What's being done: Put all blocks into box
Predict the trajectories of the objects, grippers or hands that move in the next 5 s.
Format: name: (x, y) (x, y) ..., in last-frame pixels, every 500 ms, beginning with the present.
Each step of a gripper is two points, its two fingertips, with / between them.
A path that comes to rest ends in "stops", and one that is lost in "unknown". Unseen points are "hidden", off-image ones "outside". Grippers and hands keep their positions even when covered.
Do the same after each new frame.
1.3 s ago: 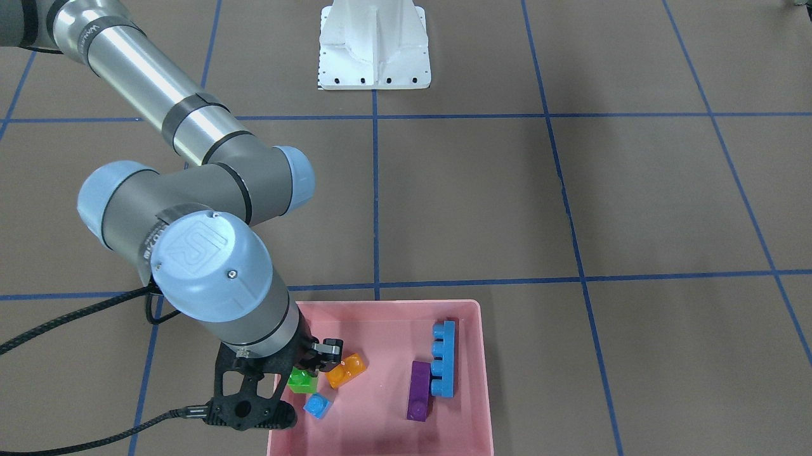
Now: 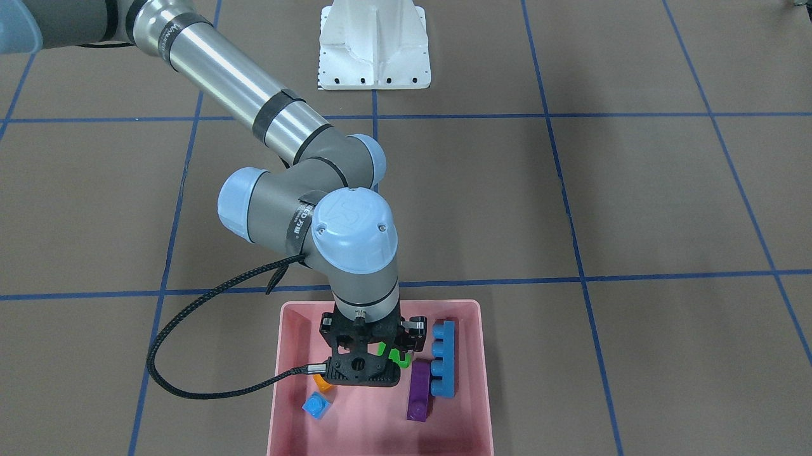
robot's right gripper: (400, 356)/(357, 355) (386, 359)/(328, 356) (264, 365)/(197, 370) (47, 363)/outside outside outside outside outside outside outside outside

